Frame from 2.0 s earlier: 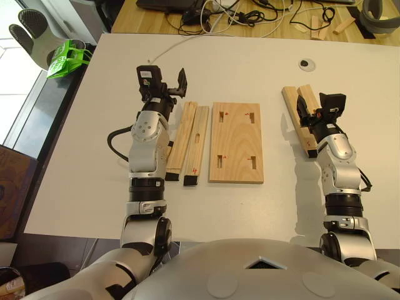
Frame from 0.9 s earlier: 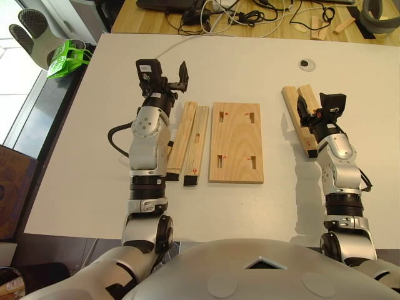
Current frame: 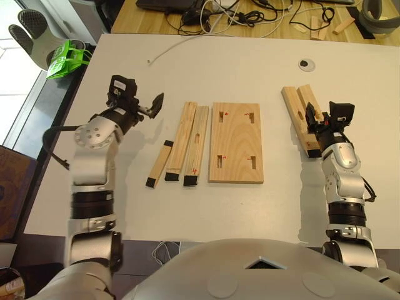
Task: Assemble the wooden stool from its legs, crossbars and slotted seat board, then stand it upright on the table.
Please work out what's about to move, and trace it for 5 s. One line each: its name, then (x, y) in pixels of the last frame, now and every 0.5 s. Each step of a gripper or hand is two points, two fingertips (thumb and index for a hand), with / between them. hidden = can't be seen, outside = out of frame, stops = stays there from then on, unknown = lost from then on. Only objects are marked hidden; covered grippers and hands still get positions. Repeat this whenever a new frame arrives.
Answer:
short wooden crossbar with black ends: (159, 164) (159, 164) (161, 164) (159, 160) (158, 157) (157, 142) (179, 98) (214, 57) (214, 58) (214, 58) (276, 73)
wooden leg with black tip: (181, 141) (181, 141) (186, 135) (186, 135) (186, 135) (186, 135) stops
left gripper: (127, 81)/(163, 93) (150, 127)/(168, 149) (162, 137)/(183, 149) (159, 143)/(175, 153) (155, 149)/(167, 157) (153, 140)/(162, 146) (175, 95)/(186, 101) (208, 52)/(221, 61) (208, 56)/(221, 65) (209, 54)/(223, 64) (170, 49)/(198, 62)
right gripper: (308, 103)/(331, 102) (311, 109)/(333, 108) (313, 109)/(336, 108) (313, 108)/(335, 108) (312, 107)/(335, 108) (310, 94)/(334, 95) (276, 44)/(300, 49) (206, 1)/(213, 19) (221, 16)/(225, 30) (221, 28)/(227, 34) (284, 45)/(293, 43)

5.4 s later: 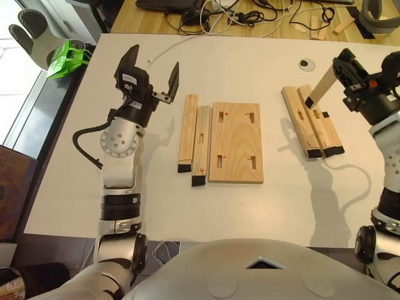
short wooden crossbar with black ends: (325, 84) (348, 83) (328, 96) (328, 93) (331, 97) (332, 99) (325, 101) (318, 102) (309, 106) (306, 105) (288, 103)
wooden leg marked 3: (301, 122) (301, 122) (302, 122) (305, 122) (305, 122) (305, 122) (304, 123) (304, 124) (303, 125) (291, 126) (283, 126)
left gripper: (138, 44)/(178, 61) (142, 50)/(180, 65) (149, 53)/(187, 68) (151, 54)/(189, 68) (150, 54)/(188, 68) (148, 47)/(187, 62) (148, 47)/(187, 61) (148, 47)/(187, 61) (149, 47)/(188, 61) (149, 47)/(189, 61) (152, 46)/(191, 61)
right gripper: (334, 59)/(346, 49) (368, 64)/(380, 58) (343, 80)/(354, 74) (343, 76)/(354, 71) (347, 80)/(358, 75) (346, 82)/(358, 77) (335, 84)/(346, 79) (324, 86)/(334, 80) (312, 91)/(320, 86) (314, 88)/(324, 81) (289, 84)/(296, 76)
human hand: outside outside outside outside outside outside outside outside (83, 6)/(76, 7) (78, 9)/(81, 16) outside

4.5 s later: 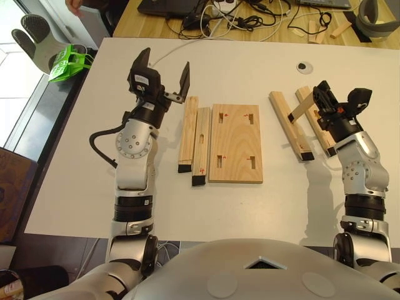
short wooden crossbar with black ends: (306, 105) (288, 103) (297, 98) (297, 98) (295, 135) (294, 150) (294, 150) hidden (325, 50) (276, 15) (257, 8)
wooden leg marked 3: (291, 126) (283, 126) (286, 126) (286, 126) (273, 146) (267, 154) (269, 151) (279, 132) (289, 92) (264, 45) (246, 38)
left gripper: (149, 47)/(189, 61) (152, 46)/(191, 61) (153, 49)/(191, 63) (156, 60)/(193, 73) (158, 60)/(194, 73) (158, 57)/(194, 71) (160, 56)/(197, 70) (163, 58)/(199, 70) (168, 37)/(200, 31) (200, 21)/(218, 7) (192, 21)/(201, 1)
right gripper: (314, 88)/(324, 81) (289, 84)/(296, 76) (281, 111)/(299, 106) outside (293, 84)/(312, 81) (277, 106)/(288, 107) (264, 128)/(269, 132) (268, 109)/(276, 111) (269, 71)/(282, 64) (233, 41)/(238, 22) (218, 44)/(218, 23)

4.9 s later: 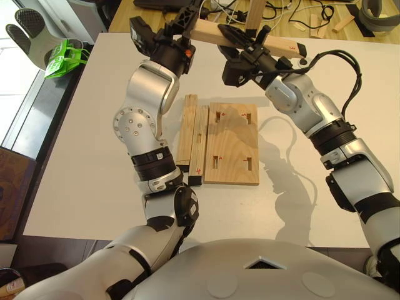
short wooden crossbar with black ends: (257, 8) (256, 5) (253, 8) (193, 6) hidden hidden hidden hidden (207, 72) (209, 73) (210, 73)
wooden leg with black tip: (187, 134) (187, 134) (187, 134) (187, 134) (177, 129) (169, 124) (167, 123) (165, 122) stops
wooden leg marked 4: (199, 146) (199, 146) (199, 146) (199, 146) (186, 142) (176, 136) (174, 135) (173, 134) stops
slotted wooden seat board: (233, 144) (233, 144) (233, 144) (232, 144) (219, 144) (220, 115) (221, 111) (223, 108) stops
wooden leg marked 3: (246, 39) (245, 33) (238, 36) (162, 21) (168, 6) (171, 6) (171, 27) (171, 49) (171, 70) (173, 71) (176, 73)
left gripper: (192, 22)/(201, 1) (193, 17)/(200, 2) (188, 17)/(194, 2) (119, 0)/(128, 0) outside outside outside outside (145, 31)/(156, 21) (148, 33)/(158, 23) (150, 35)/(160, 25)
right gripper: (218, 45)/(218, 24) (217, 39)/(218, 17) (202, 66)/(205, 42) (258, 156)/(264, 127) (218, 154)/(221, 124) (214, 124)/(224, 100) (242, 116)/(259, 97) (271, 108)/(295, 95) (299, 101)/(330, 92) (297, 102)/(328, 93) (295, 103)/(326, 94)

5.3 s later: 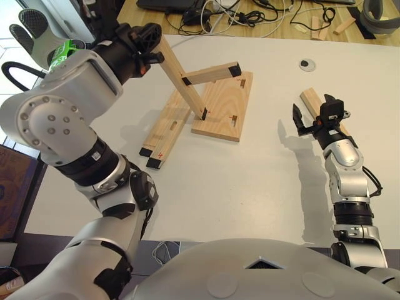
short wooden crossbar with black ends: (211, 74) (222, 63) (232, 53) (233, 82) (224, 134) (224, 134) (224, 134) (224, 134) (224, 135) (224, 139) (232, 116)
slotted wooden seat board: (223, 105) (229, 103) (235, 101) (239, 100) stops
wooden leg marked 3: (177, 74) (185, 58) (194, 42) (201, 66) (204, 116) (204, 116) (204, 116) (204, 116) (205, 116) (208, 117) (213, 91)
left gripper: (152, 36)/(161, 26) (161, 25)/(171, 16) (170, 13)/(181, 6) (175, 4)/(196, 0) (174, 45)/(201, 49) (171, 117)/(191, 128) (172, 129)/(191, 140) (173, 141)/(191, 151) (175, 146)/(192, 155) (181, 139)/(193, 146) (187, 112)/(197, 120)
right gripper: (294, 104)/(325, 94) (293, 107)/(324, 98) (292, 111)/(322, 101) (289, 116)/(318, 106) (286, 121)/(314, 111) (286, 122)/(314, 113) (286, 122)/(314, 113) (286, 123)/(314, 113) (285, 123)/(314, 113) (284, 122)/(312, 111) outside

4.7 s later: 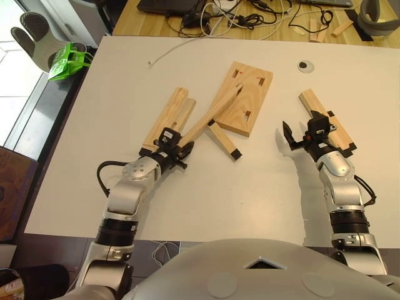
short wooden crossbar with black ends: (224, 140) (237, 100) (250, 59) (264, 31) (270, 55) (261, 54) (240, 36) (237, 25) (237, 38) (232, 50) (229, 54)
wooden leg marked 3: (209, 118) (216, 74) (223, 32) (227, 6) (239, 22) (230, 34) (207, 42) (203, 42) (198, 41) (193, 47) (192, 54)
left gripper: (184, 137)/(194, 142) (189, 96)/(200, 104) (193, 53)/(206, 64) (197, 13)/(214, 26) (206, 26)/(223, 39) (199, 23)/(215, 32) (182, 10)/(196, 10) (177, 3)/(191, 1) (174, 20)/(190, 17) (172, 36)/(187, 32) (172, 42)/(186, 38)
right gripper: (283, 121)/(311, 111) outside outside (271, 48)/(278, 40) (275, 23)/(282, 13) (262, 43)/(268, 35) (239, 94)/(242, 90) (220, 107)/(222, 104) (227, 89)/(230, 86) (242, 88)/(245, 85) (253, 101)/(256, 98)
human hand: outside outside outside (81, 18)/(77, 24) (91, 19)/(87, 26) (93, 18)/(89, 24) (90, 16)/(86, 20) (91, 19)/(85, 24) (93, 21)/(89, 26) stops

